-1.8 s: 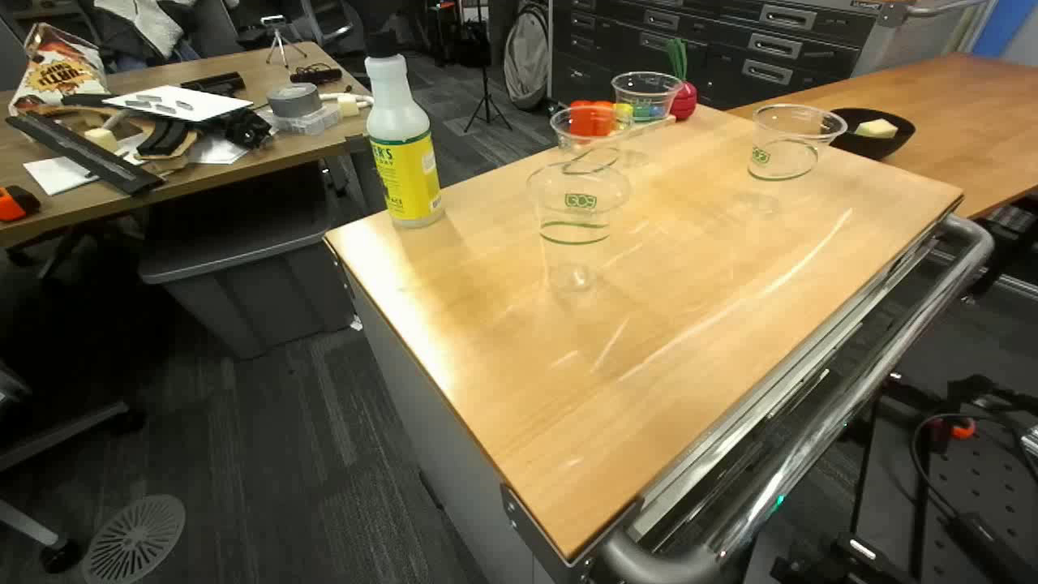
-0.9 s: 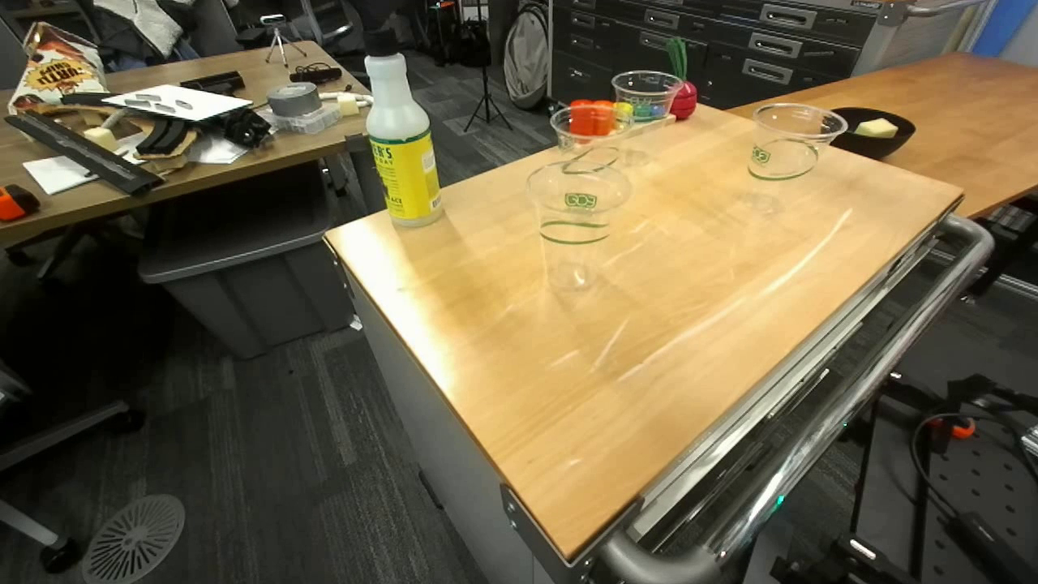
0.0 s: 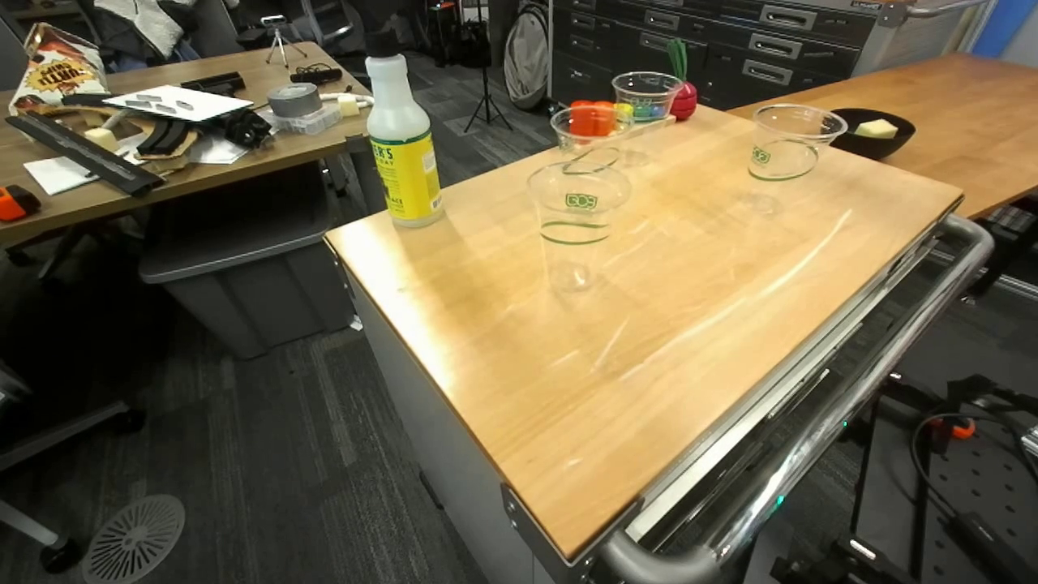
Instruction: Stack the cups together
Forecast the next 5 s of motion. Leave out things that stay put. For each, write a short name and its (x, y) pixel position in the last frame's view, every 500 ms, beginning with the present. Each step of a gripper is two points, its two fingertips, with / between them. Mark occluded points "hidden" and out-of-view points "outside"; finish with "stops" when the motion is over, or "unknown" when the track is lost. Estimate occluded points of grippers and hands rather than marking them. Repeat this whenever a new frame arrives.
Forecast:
clear plastic cup with green stripe: (577, 224) (577, 224) (577, 224) (577, 224) (577, 223) (573, 215) (569, 208) (591, 155) (604, 51) (584, 0) (586, 0)
gripper: outside (766, 47)/(710, 63) (722, 109)/(661, 128) (687, 144)/(626, 167) (664, 181)/(609, 205) (627, 200)/(606, 210) (612, 198)/(607, 200) (643, 160)/(638, 161) outside outside outside

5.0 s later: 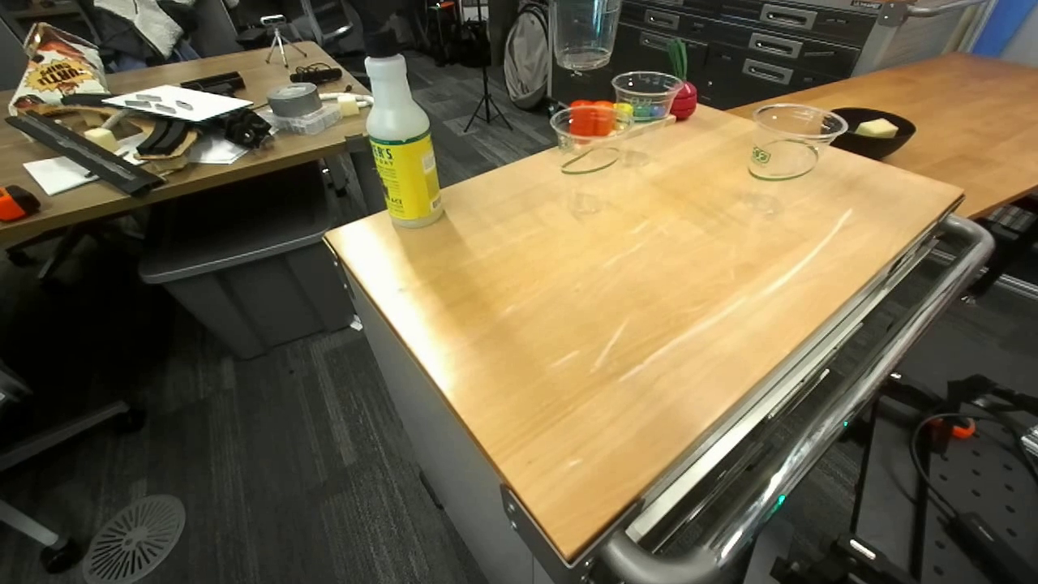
clear plastic cup with green stripe: (586, 0) (604, 13) (623, 26) (600, 58) (599, 89) (595, 140) (592, 149) stops
gripper: outside outside outside (647, 20)/(642, 18) (647, 51)/(643, 49) (657, 83)/(639, 75) (680, 82)/(636, 72) (680, 36)/(626, 48) (696, 34)/(628, 57) (698, 77)/(625, 99) (674, 102)/(600, 118)

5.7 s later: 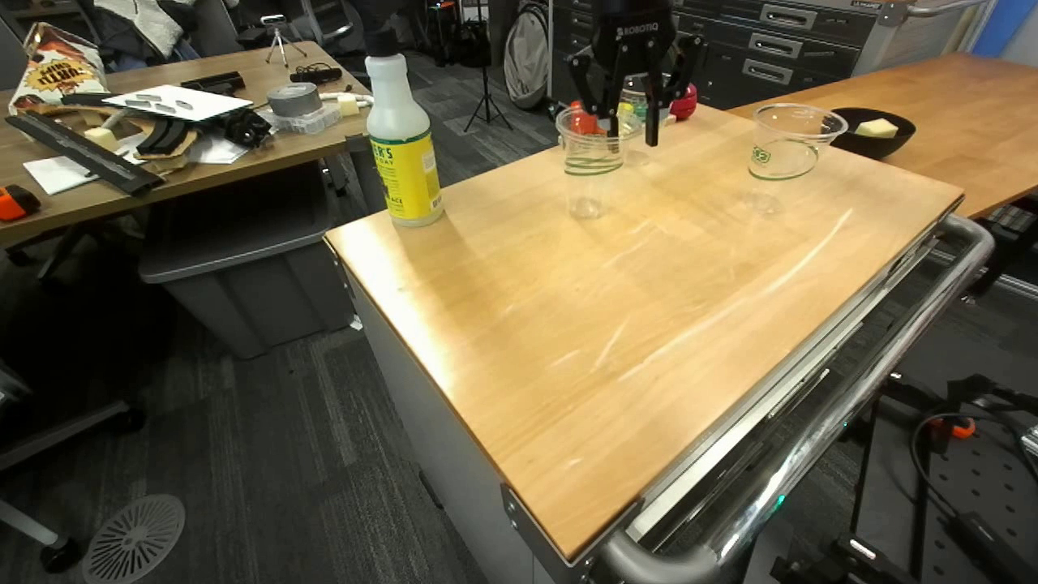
clear plastic cup with green stripe: (594, 154) (592, 149) (590, 144) (617, 37) (645, 5) (656, 21) (658, 49) (663, 79) (663, 85) (666, 77) (678, 68)
clear plastic cup with green stripe: (594, 159) (593, 155) (592, 151) (618, 44) (644, 11) (655, 28) (658, 55) (663, 86) (664, 91) (668, 84) (678, 75)
clear plastic cup with green stripe: (644, 117) (644, 117) (644, 117) (644, 117) (644, 117) (644, 117) (651, 117) (666, 118) (664, 121) (672, 122) (681, 127)
gripper: (652, 146)/(616, 153) (641, 139)/(633, 140) (630, 128)/(624, 128) outside outside (697, 7)/(691, 4) (700, 32)/(694, 31) (703, 73)/(697, 71) (700, 82)/(694, 80) (705, 72)/(699, 70) (717, 60)/(711, 59)

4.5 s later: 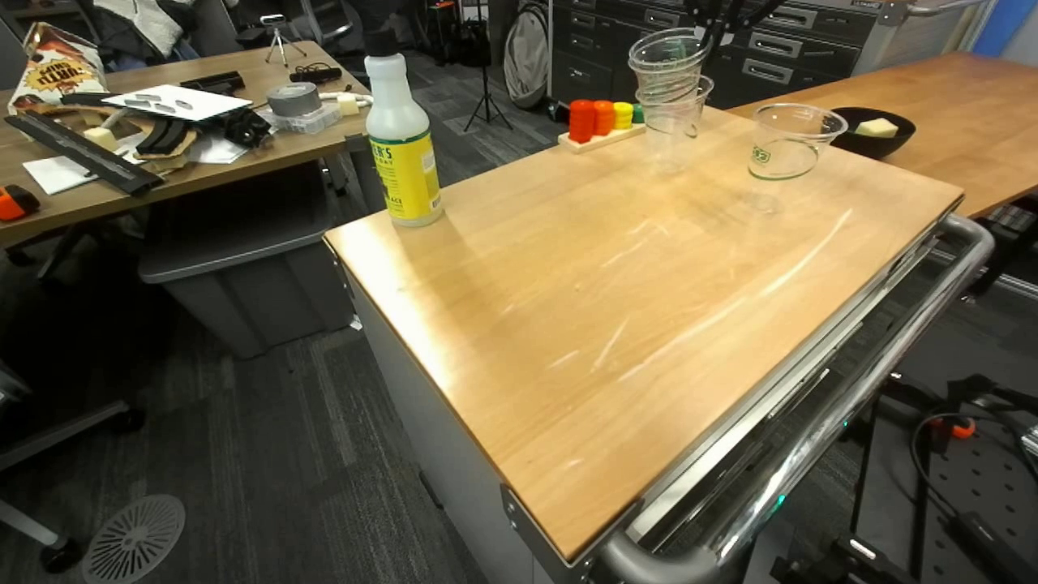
clear plastic cup with green stripe: (667, 76) (679, 71) (701, 115) (698, 115) (696, 115) (696, 115) (696, 115) (696, 115) (695, 115) (691, 112) (687, 109)
clear plastic cup with green stripe: (668, 83) (679, 77) (699, 120) (696, 120) (694, 120) (694, 120) (694, 120) (694, 120) (694, 120) (690, 117) (687, 114)
clear plastic cup with green stripe: (673, 122) (682, 126) (697, 125) (694, 125) (693, 125) stops
gripper: (705, 70)/(699, 69) (718, 61)/(712, 60) (745, 71)/(717, 65) (795, 47)/(722, 39) outside/(738, 9) outside/(721, 1) (787, 24)/(719, 39) (772, 48)/(707, 64) (773, 68)/(712, 83) (746, 96)/(716, 104) (723, 96)/(715, 98)

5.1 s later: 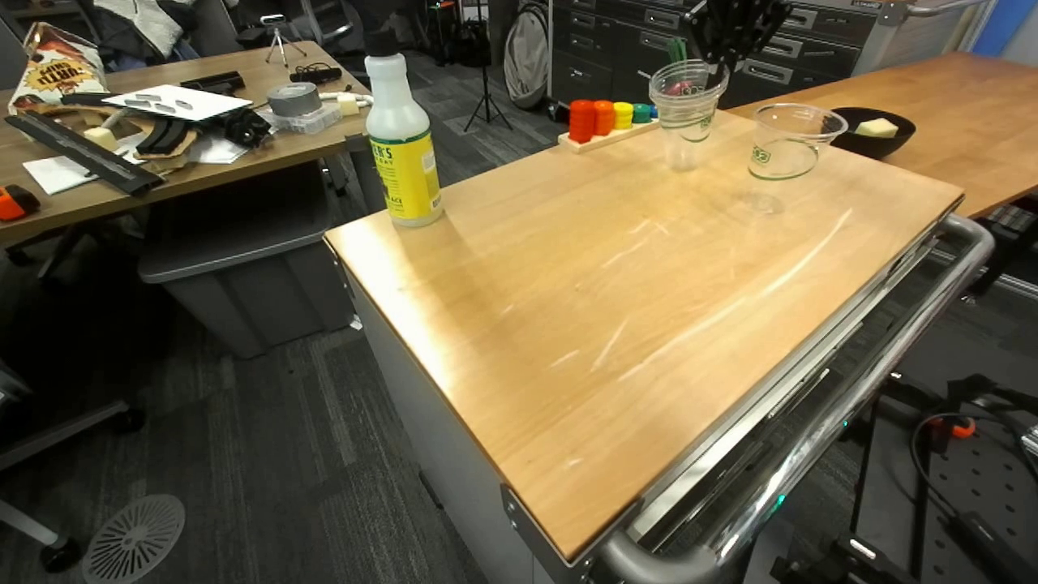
clear plastic cup with green stripe: (686, 109) (715, 50) (749, 0) (800, 15) (821, 37) (830, 48) (833, 58) (826, 71) (819, 92) (810, 129) (808, 141)
clear plastic cup with green stripe: (686, 114) (714, 53) (747, 0) (798, 19) (818, 44) (827, 55) (830, 65) (823, 77) (816, 99) (809, 134) (806, 146)
clear plastic cup with green stripe: (686, 118) (713, 55) (745, 0) (795, 22) (815, 50) (824, 61) (827, 71) (820, 84) (813, 105) (805, 139) (803, 151)
gripper: (720, 94)/(713, 95) (734, 37)/(728, 37) outside outside (878, 10)/(871, 8) (889, 9)/(883, 7) (889, 35)/(882, 33) (878, 57)/(872, 55) (866, 65)/(856, 62) (891, 67)/(843, 54) (944, 3)/outside

